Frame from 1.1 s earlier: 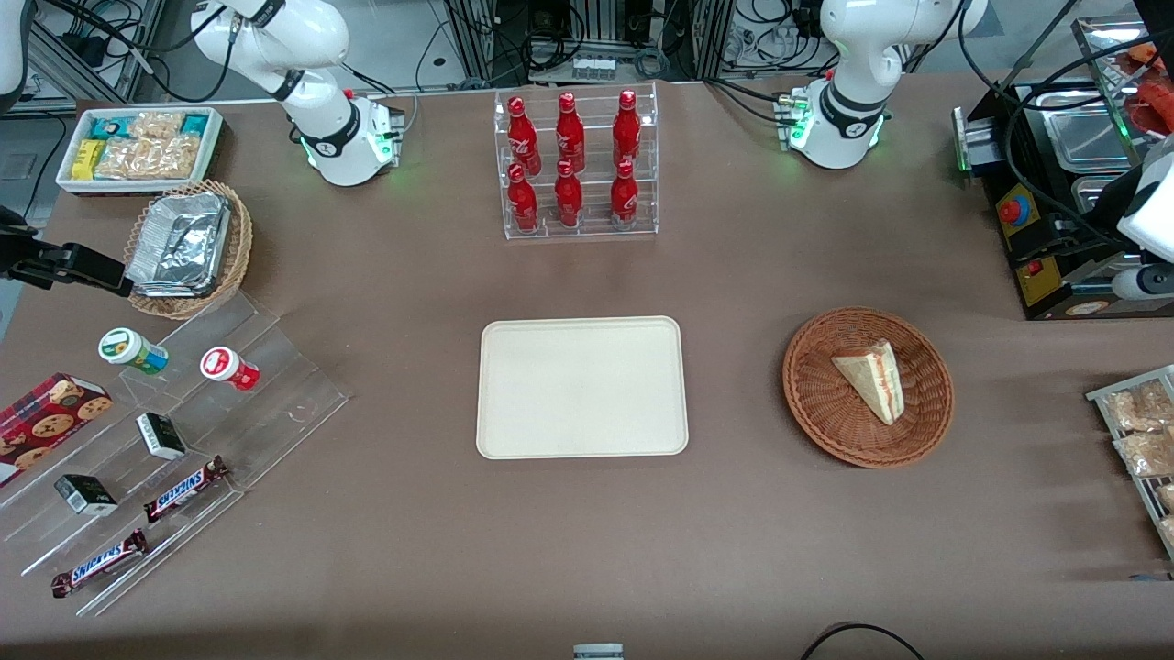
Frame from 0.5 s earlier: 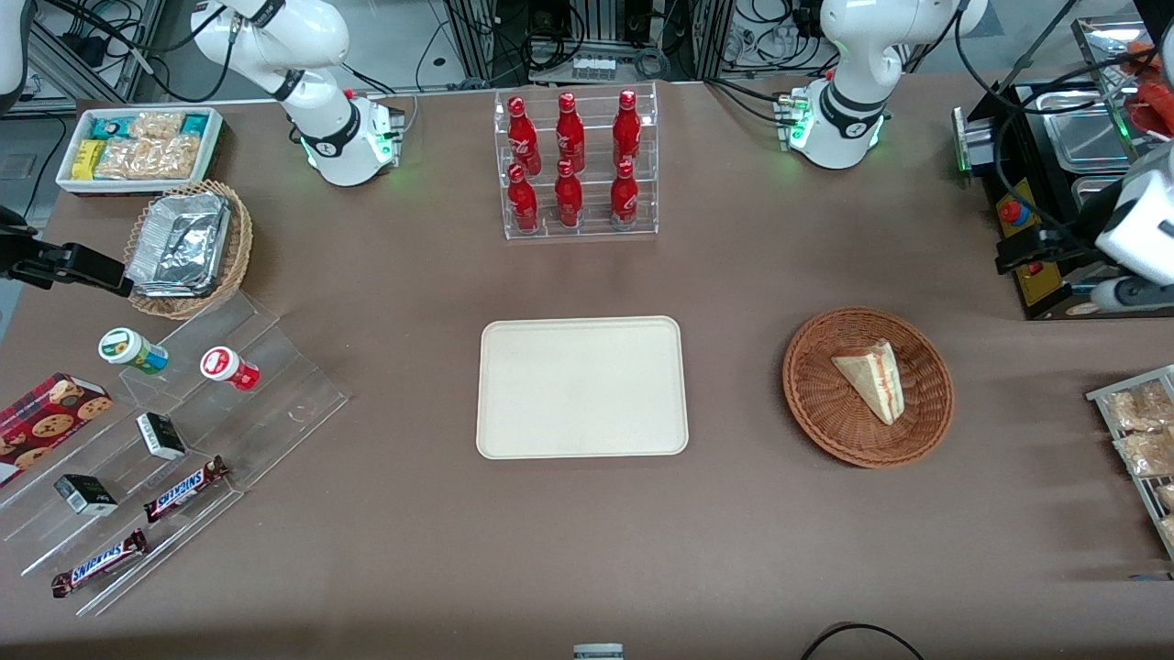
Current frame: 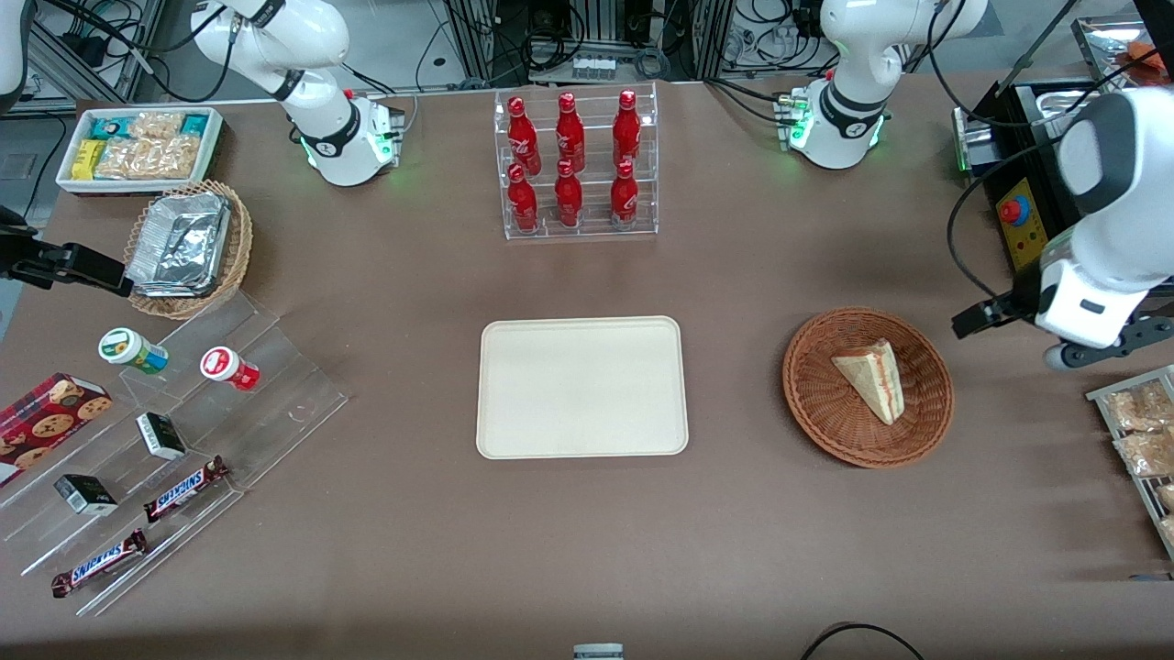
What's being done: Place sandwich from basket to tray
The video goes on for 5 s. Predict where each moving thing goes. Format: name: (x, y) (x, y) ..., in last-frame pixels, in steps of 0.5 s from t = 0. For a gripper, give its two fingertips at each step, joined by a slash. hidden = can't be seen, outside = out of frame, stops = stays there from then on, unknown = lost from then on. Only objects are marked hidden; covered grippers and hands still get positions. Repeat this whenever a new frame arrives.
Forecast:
triangular sandwich: (873, 379) (873, 379) (873, 379) (873, 379) (873, 379) (873, 379) (873, 377) (873, 373) (829, 368) (738, 361) (688, 363)
gripper: (960, 332)/(1017, 312) (921, 354)/(969, 326) (894, 354)/(940, 328) (881, 360)/(926, 335) (867, 367)/(910, 343) (857, 370)/(897, 347) (867, 363)/(880, 356) (872, 355)/(879, 351) (837, 346)/(845, 343) (737, 327)/(746, 327) (670, 321)/(678, 322)

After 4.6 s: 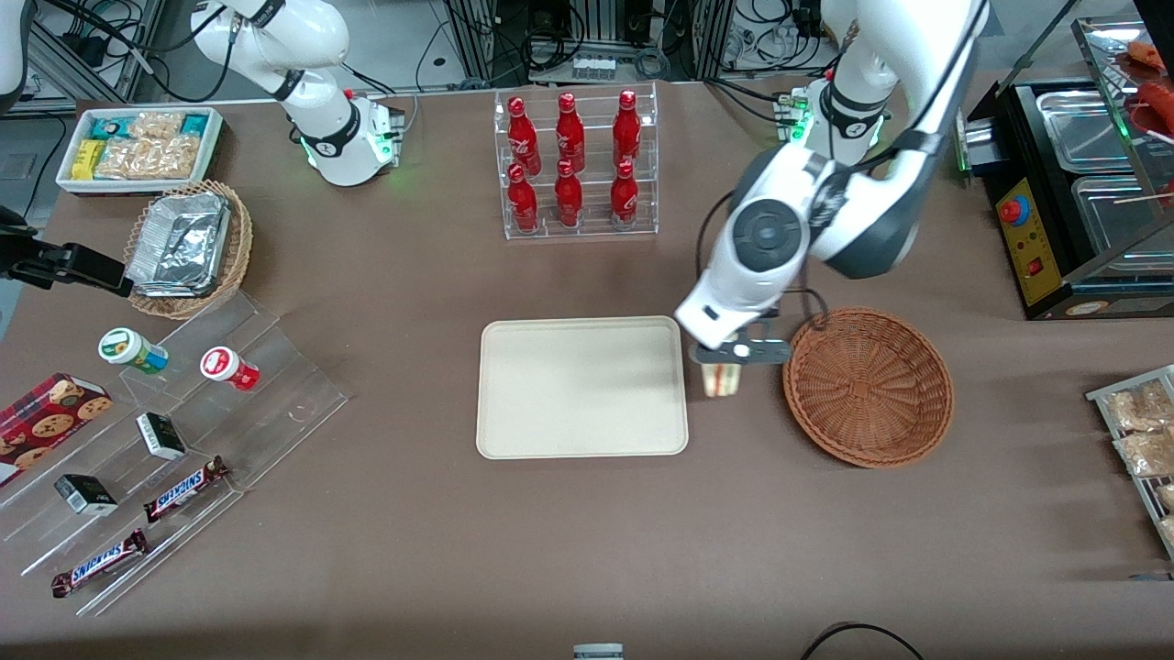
triangular sandwich: (719, 359) (681, 363) (642, 368) (630, 375) stops
gripper: (720, 323)/(728, 323) (662, 323)/(670, 324) (639, 339)/(647, 340) (637, 353)/(645, 353) (630, 355)/(637, 356) (623, 356)/(639, 357) (602, 363)/(651, 365) (627, 380)/(681, 373) (733, 414)/(793, 401) (833, 388)/(896, 374) (926, 326)/(992, 307)

